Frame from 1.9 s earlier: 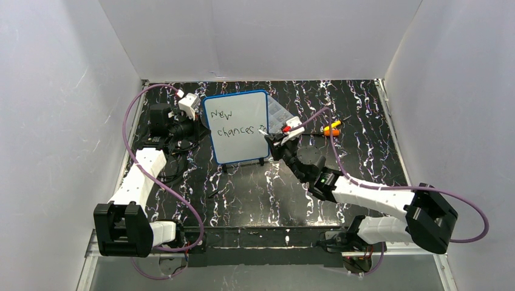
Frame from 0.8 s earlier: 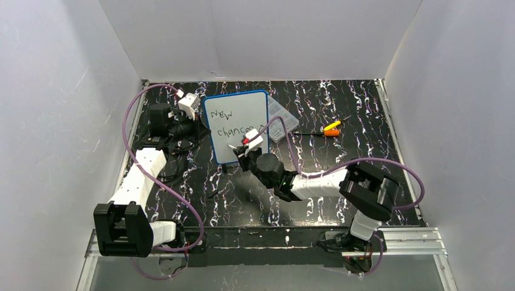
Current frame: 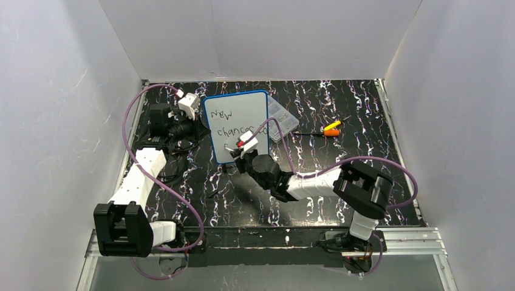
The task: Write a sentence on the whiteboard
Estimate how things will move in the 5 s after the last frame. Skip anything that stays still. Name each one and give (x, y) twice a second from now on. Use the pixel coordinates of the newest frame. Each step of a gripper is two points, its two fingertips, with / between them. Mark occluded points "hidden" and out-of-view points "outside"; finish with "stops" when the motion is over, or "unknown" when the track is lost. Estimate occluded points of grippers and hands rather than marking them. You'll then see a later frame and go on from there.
white marker pen: (237, 154) (237, 153) (239, 153) (237, 158) (236, 151) (239, 149) (243, 153) (244, 155) (244, 153) (246, 153) (249, 152)
robot's right gripper: (232, 150)/(234, 149) (234, 148)/(236, 146) (235, 148)/(237, 147) (234, 157)/(236, 156) (229, 147)/(232, 145) (236, 145)/(238, 144) (240, 148)/(242, 147) (242, 151)/(244, 149) (241, 148)/(243, 147) (243, 148)/(245, 147) (246, 146)/(248, 145)

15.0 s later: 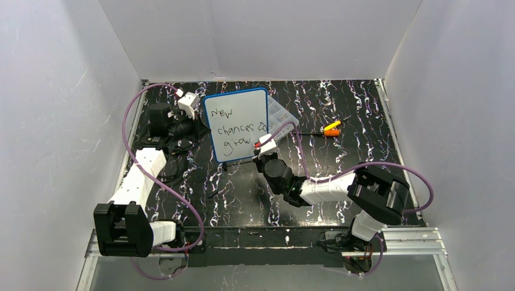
white marker pen: (258, 154) (264, 153) (285, 155) (304, 157) (309, 158) (311, 158) (311, 158) (299, 165) (284, 171) (277, 170) (277, 169)
black marker cap: (213, 194) (213, 194) (213, 194) (213, 194) (213, 194) hidden hidden (233, 182) (242, 182) (236, 191) (231, 203)
robot's left gripper: (210, 129)/(211, 129) (205, 133)/(212, 135) (199, 152)/(212, 154) (208, 179)/(222, 177) (209, 192)/(224, 190) (214, 196)/(228, 195) (215, 197)/(221, 197) (220, 197)/(221, 197) (243, 181)/(244, 182) (238, 185)/(239, 186) (224, 200)/(231, 198)
robot's right gripper: (256, 148)/(259, 147) (258, 148)/(260, 147) (280, 151)/(282, 149) (304, 152)/(307, 151) (307, 154)/(310, 153) (307, 154)/(309, 153) (308, 154)/(310, 153) (299, 160)/(301, 159) (280, 172)/(282, 170) (272, 168)/(274, 166) (273, 166)/(275, 165)

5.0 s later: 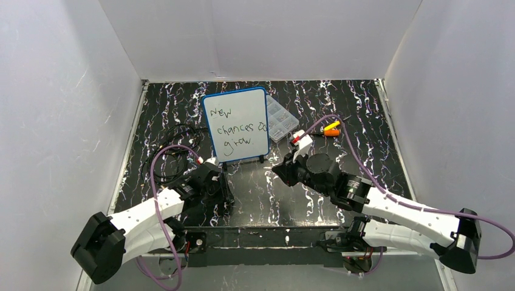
white marker pen: (277, 169) (278, 170) (281, 165) (282, 164) (282, 164) (282, 165) (281, 166) (281, 165) (281, 163) (284, 149) (275, 161)
black marker cap: (231, 204) (231, 204) (231, 204) (231, 204) (231, 204) (231, 203) (231, 201) (230, 195) (232, 190) (241, 177) (246, 186)
robot's left gripper: (224, 199)/(232, 197) (227, 199)/(238, 196) (236, 189)/(248, 186) (229, 182)/(244, 184) (225, 184)/(241, 188) (227, 187)/(242, 192) (229, 188)/(237, 191) (231, 188)/(235, 189) (232, 189)/(235, 190) (240, 175)/(242, 177) (245, 186)/(246, 189)
robot's right gripper: (273, 167)/(275, 166) (274, 168)/(276, 167) (278, 163)/(280, 162) (279, 163)/(281, 162) (280, 162)/(282, 161) (278, 164)/(280, 163) (278, 164)/(280, 163) (278, 164)/(280, 163) (280, 164)/(282, 163) (284, 147)/(285, 146) (274, 160)/(275, 160)

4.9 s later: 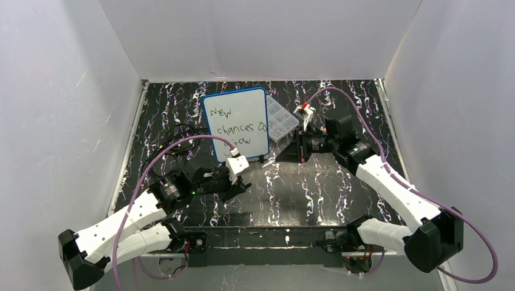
white marker pen: (276, 160) (268, 169) (266, 171) stops
robot's right gripper: (275, 158)/(276, 158) (268, 167)/(268, 166) (265, 169)/(266, 169) stops

